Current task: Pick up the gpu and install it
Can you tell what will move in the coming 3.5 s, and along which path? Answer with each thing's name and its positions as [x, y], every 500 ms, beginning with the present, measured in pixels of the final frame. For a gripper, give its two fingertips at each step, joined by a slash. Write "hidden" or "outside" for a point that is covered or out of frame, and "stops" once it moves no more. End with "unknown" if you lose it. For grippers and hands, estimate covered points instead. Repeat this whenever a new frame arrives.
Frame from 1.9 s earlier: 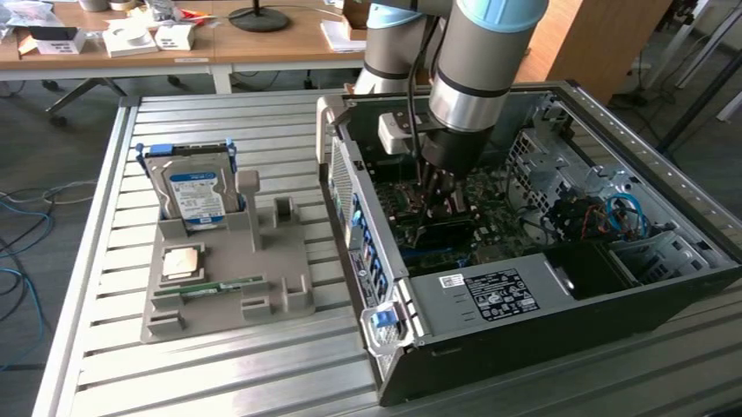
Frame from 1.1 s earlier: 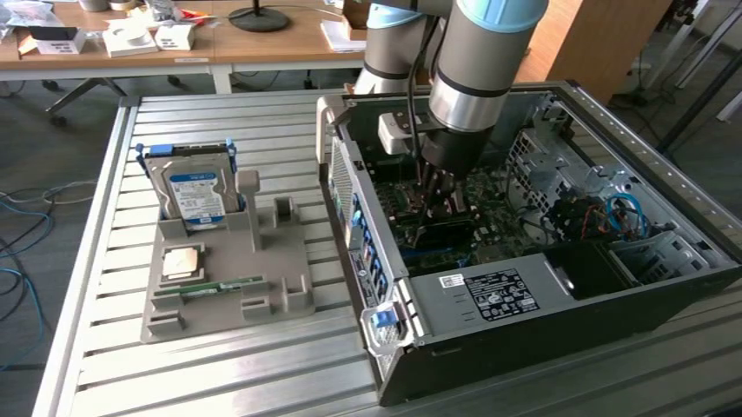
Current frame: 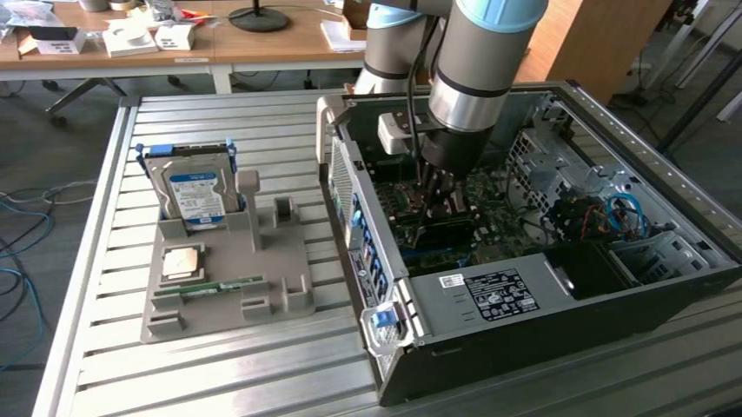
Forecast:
black robot gripper: [442, 221]/[438, 213] [443, 218]/[439, 210] [444, 215]/[440, 206] [445, 213]/[440, 203] [446, 208]/[441, 198] [448, 203]/[443, 192] [449, 198]/[444, 188] [450, 196]/[445, 185]

